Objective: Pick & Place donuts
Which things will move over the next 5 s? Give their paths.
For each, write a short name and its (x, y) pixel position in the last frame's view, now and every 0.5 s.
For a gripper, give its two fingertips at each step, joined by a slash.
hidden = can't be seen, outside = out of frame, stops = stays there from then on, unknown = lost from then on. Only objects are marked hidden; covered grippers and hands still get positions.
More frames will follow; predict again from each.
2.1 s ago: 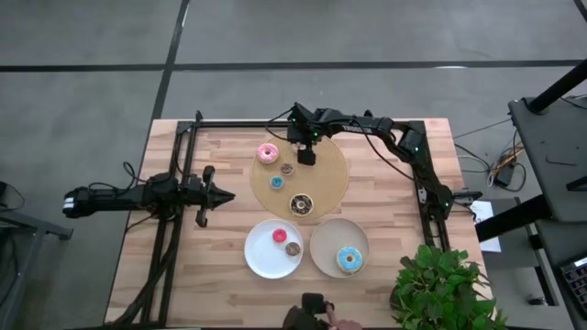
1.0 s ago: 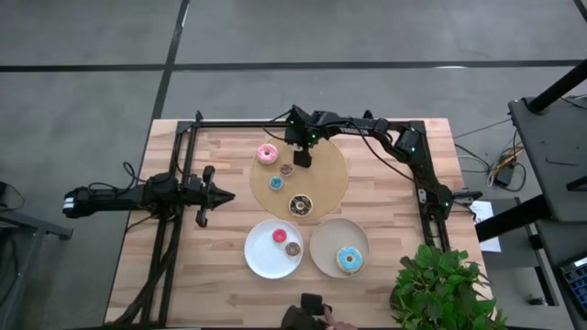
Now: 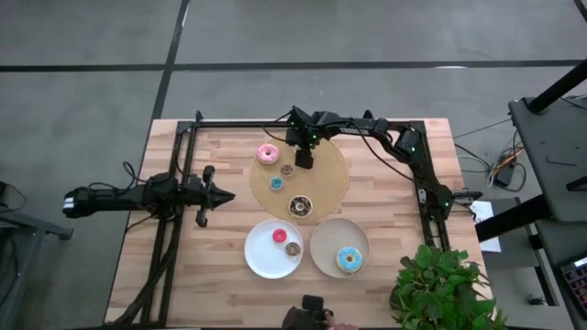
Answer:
robot's right gripper: (297, 156)/(298, 147) (292, 146)/(293, 137) (278, 152)/(279, 142) (276, 181)/(274, 170) (280, 218)/(276, 207) (278, 248)/(273, 236) (275, 260)/(270, 248) stops

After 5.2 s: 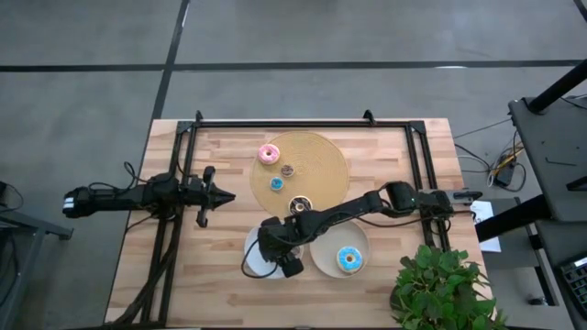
robot's right gripper: (273, 260)/(269, 249) (275, 260)/(270, 249) (276, 261)/(270, 250) (277, 262)/(270, 248) (276, 263)/(267, 245) (271, 247)/(264, 229) (277, 223)/(272, 206) (283, 195)/(280, 179) (283, 187)/(281, 170) stops

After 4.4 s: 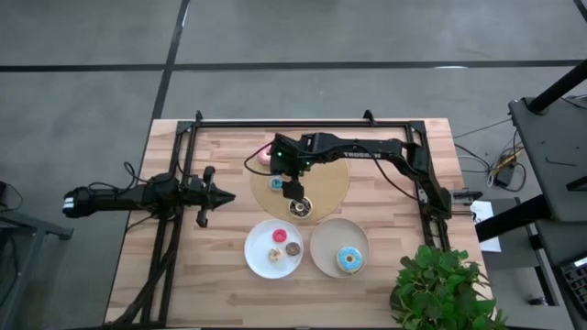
robot's right gripper: (282, 187)/(282, 171) (282, 186)/(282, 171) (289, 193)/(289, 178) (300, 196)/(299, 184) (319, 196)/(318, 186) (325, 200)/(325, 193) (339, 197)/(338, 193) (357, 195)/(357, 195) (367, 199)/(367, 199) (372, 197)/(372, 197) (376, 196)/(376, 196)

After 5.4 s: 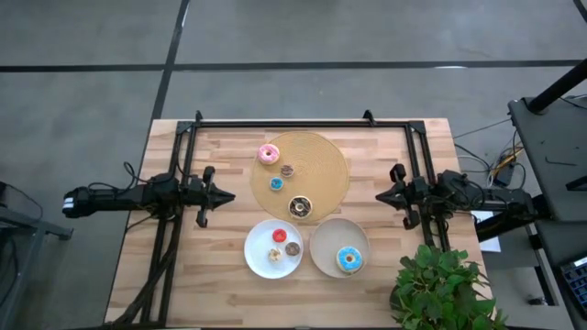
robot's left gripper: (235, 198)/(235, 198) (235, 198)/(235, 198) (235, 198)/(235, 198) (235, 198)/(235, 198) (234, 196)/(234, 196) (211, 177)/(211, 177) (213, 145)/(213, 148) (218, 126)/(218, 137) (229, 125)/(230, 137) (238, 113)/(241, 126) (249, 103)/(254, 116)

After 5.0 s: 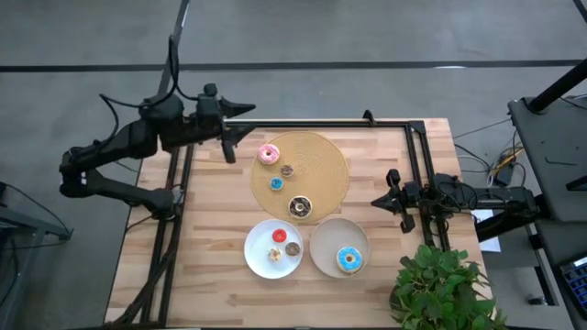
robot's left gripper: (249, 103)/(254, 116) (259, 98)/(265, 110) (272, 95)/(278, 106) (276, 97)/(281, 107) (271, 106)/(276, 116) (267, 123)/(270, 133) (269, 137)/(271, 146) (273, 147)/(274, 156) (273, 148)/(274, 159) (272, 151)/(273, 162) (272, 154)/(273, 165)

